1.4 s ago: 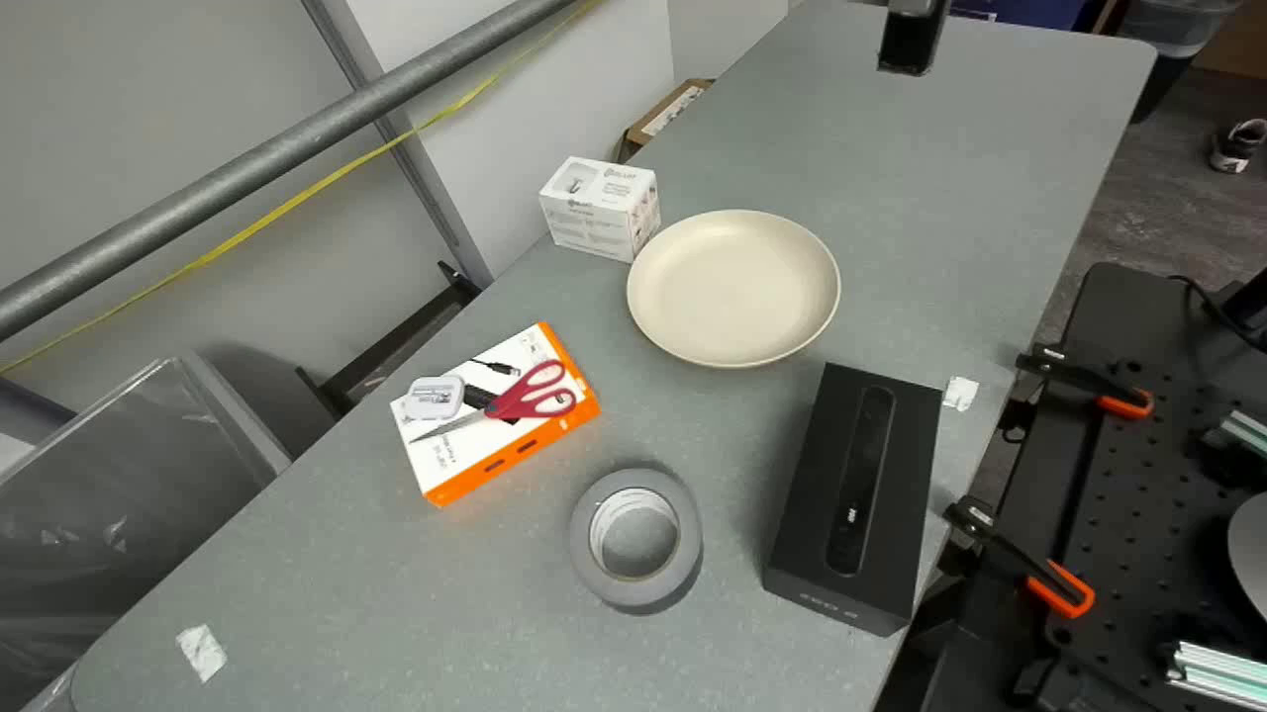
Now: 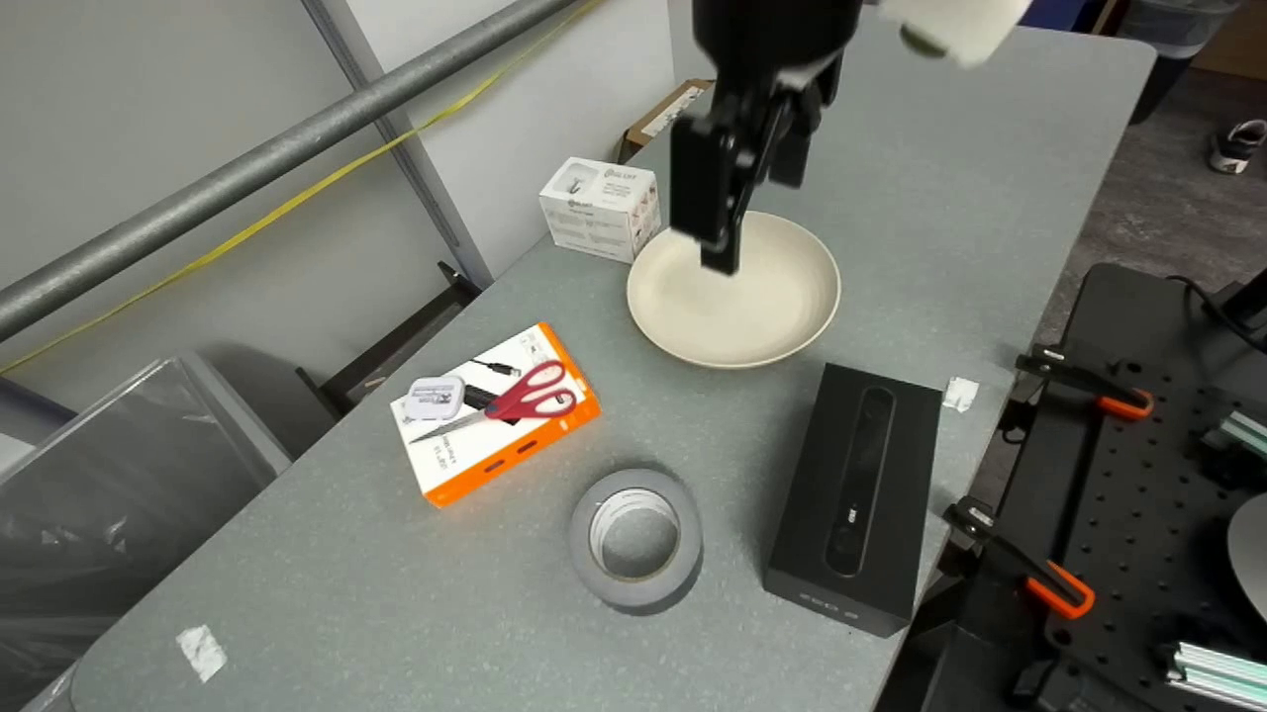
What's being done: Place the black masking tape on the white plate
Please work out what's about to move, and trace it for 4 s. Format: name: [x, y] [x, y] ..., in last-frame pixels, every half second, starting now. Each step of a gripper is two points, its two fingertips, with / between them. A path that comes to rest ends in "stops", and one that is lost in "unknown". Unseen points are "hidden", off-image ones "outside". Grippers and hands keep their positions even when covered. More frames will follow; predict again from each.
dark grey tape roll: [636, 540] [636, 540] [634, 540] [623, 537] [611, 534] [603, 494] [636, 331] [716, 274] [726, 291]
black robot gripper: [719, 271]/[784, 184] [691, 330]/[754, 245] [664, 388]/[723, 308] [640, 434]/[682, 375] [615, 481]/[641, 442] [601, 478]/[613, 458] [651, 309]/[663, 293] [736, 258]/[748, 244] [746, 277]/[760, 263]

